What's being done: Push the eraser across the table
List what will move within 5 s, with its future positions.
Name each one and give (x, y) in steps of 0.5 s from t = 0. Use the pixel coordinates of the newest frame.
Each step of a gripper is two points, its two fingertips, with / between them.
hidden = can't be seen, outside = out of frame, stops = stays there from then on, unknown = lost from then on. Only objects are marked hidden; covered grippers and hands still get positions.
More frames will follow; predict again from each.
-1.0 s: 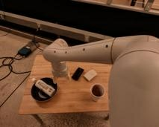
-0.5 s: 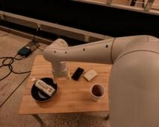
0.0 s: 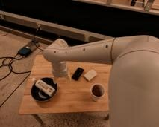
robot's right gripper: (55, 84)/(71, 82) (55, 84)/(71, 82) (55, 84)/(71, 82) (57, 85)/(72, 82) (61, 86)/(75, 83) (66, 85)/(80, 83) (68, 85)/(80, 83) (68, 84)/(81, 82) (71, 83)/(83, 81) (73, 82)/(84, 80) (74, 81)/(85, 79)

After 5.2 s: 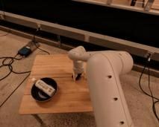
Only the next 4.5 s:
black eraser: (78, 74) (79, 73) (79, 71) (80, 70) (81, 68) (82, 67) (84, 66) (86, 64) (87, 62) (87, 61)
robot's right gripper: (74, 81)/(85, 78) (75, 79)/(87, 77) (77, 78)/(88, 75) (76, 76)/(87, 74) (75, 74)/(86, 73) (76, 72)/(87, 71) (78, 71)/(89, 69) (79, 69)/(90, 68) (79, 66)/(90, 65) (79, 65)/(90, 64)

